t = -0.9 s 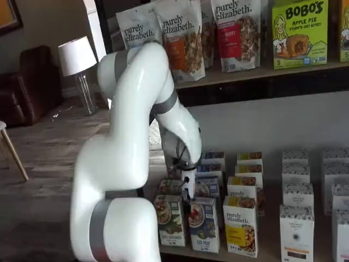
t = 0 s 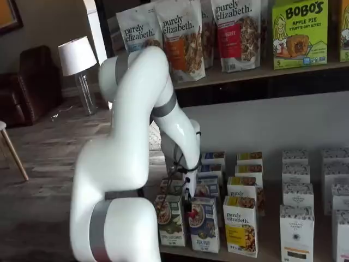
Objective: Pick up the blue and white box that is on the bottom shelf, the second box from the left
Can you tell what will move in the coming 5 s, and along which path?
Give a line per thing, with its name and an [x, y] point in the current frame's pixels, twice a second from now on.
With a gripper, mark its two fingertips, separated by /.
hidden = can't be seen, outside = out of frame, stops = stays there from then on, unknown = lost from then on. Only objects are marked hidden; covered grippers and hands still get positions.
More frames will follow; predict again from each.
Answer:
gripper: [188, 209]/[192, 191] [194, 207]/[198, 190] [197, 207]/[201, 191] [198, 209]/[201, 193] [199, 213]/[202, 198] [201, 215]/[204, 200] [201, 215]/[204, 201] [202, 214]/[204, 202] [202, 213]/[204, 203] [202, 214]/[204, 205] [199, 215]/[201, 206]

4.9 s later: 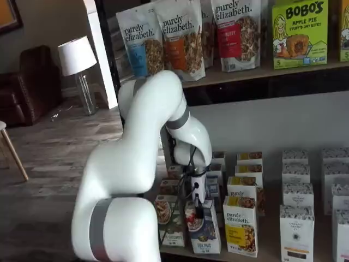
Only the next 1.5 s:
blue and white Flax Plus box: [203, 227] [196, 229] [189, 232] [177, 222]
gripper: [200, 214]/[202, 205] [195, 216]/[197, 207] [187, 219]/[189, 210] [174, 210]/[177, 201]

